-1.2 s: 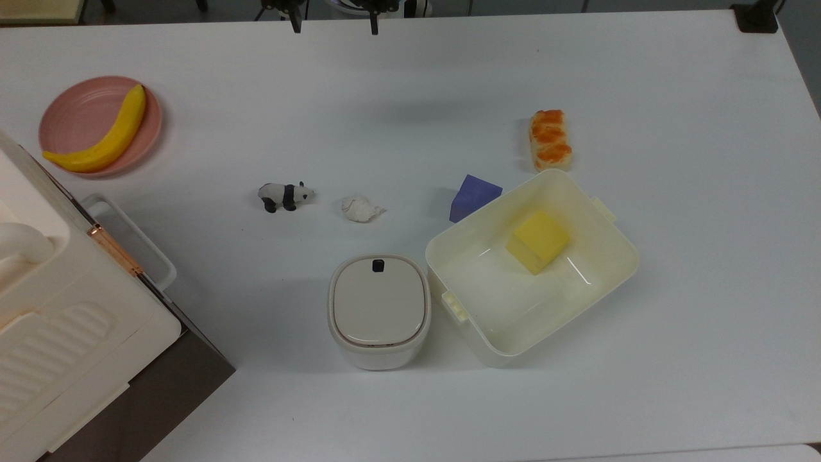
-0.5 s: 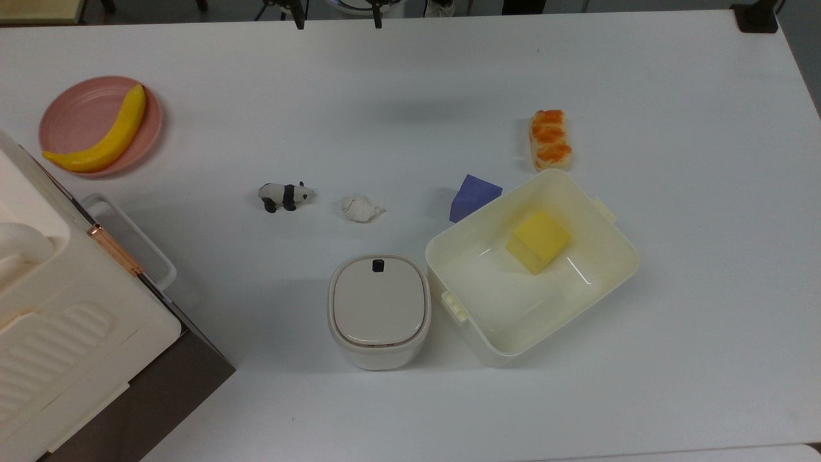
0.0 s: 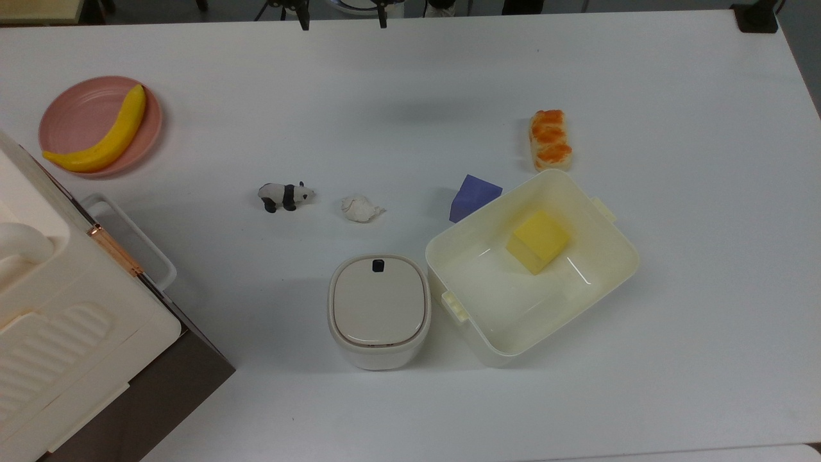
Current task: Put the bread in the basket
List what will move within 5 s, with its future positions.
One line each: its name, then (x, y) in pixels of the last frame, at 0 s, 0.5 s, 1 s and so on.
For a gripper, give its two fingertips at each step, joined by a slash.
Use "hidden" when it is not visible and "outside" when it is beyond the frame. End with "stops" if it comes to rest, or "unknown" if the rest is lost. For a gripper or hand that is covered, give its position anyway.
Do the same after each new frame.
toasted bread roll: (550, 140) (550, 140) (550, 140) (550, 140) (550, 140) (553, 142) (553, 124) (519, 155) (490, 214) (525, 302) (523, 291)
gripper: (309, 25)/(380, 23) (364, 38)/(432, 30) (471, 82)/(529, 71) (532, 117)/(583, 110) (544, 132)/(585, 128) (549, 139)/(560, 138) (549, 117)/(557, 117) (513, 119)/(521, 119) (492, 187)/(504, 192) (466, 166)/(521, 183) (385, 71)/(454, 73)

